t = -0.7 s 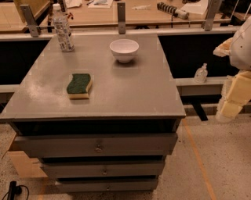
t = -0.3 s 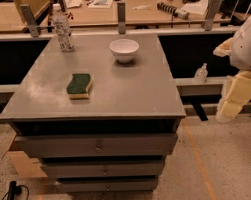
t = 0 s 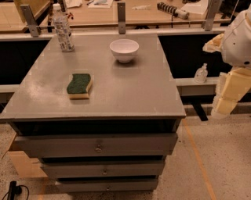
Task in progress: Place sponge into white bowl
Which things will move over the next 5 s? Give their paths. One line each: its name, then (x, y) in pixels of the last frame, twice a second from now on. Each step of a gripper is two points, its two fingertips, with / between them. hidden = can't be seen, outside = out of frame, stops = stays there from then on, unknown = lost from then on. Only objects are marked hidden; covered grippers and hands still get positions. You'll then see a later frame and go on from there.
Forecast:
green and yellow sponge: (80, 86) (80, 86) (80, 86) (80, 86) (80, 86) (80, 86) (80, 86) (79, 86) (79, 86) (75, 85) (73, 85)
robot gripper: (203, 49)/(216, 117) (145, 53)/(184, 107) (111, 58)/(165, 101) (93, 61)/(152, 94) (81, 57)/(138, 81) (68, 58)/(124, 75) (57, 68)/(109, 82) (62, 75)/(101, 85) (68, 82)/(93, 88) (66, 81)/(87, 87) (63, 81)/(84, 87)

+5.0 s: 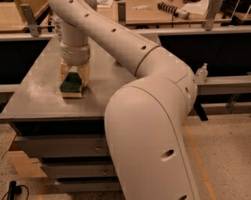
green and yellow sponge: (73, 85) (75, 84) (84, 68) (97, 47) (113, 32) (126, 24) (131, 24) (131, 28) (129, 33) (129, 38) (136, 41)
white bowl: hidden hidden hidden (124, 50) (124, 50) (124, 50) (124, 50) (124, 50) (124, 50) (126, 51) (132, 51)
robot gripper: (63, 81)/(84, 87) (66, 80)/(86, 86) (76, 64)/(96, 71) (91, 42)/(109, 52) (109, 26)/(124, 37) (122, 19)/(135, 31) (127, 19)/(139, 32) (127, 23)/(138, 36) (126, 28)/(136, 41) (124, 27)/(135, 44) (120, 18)/(140, 44)

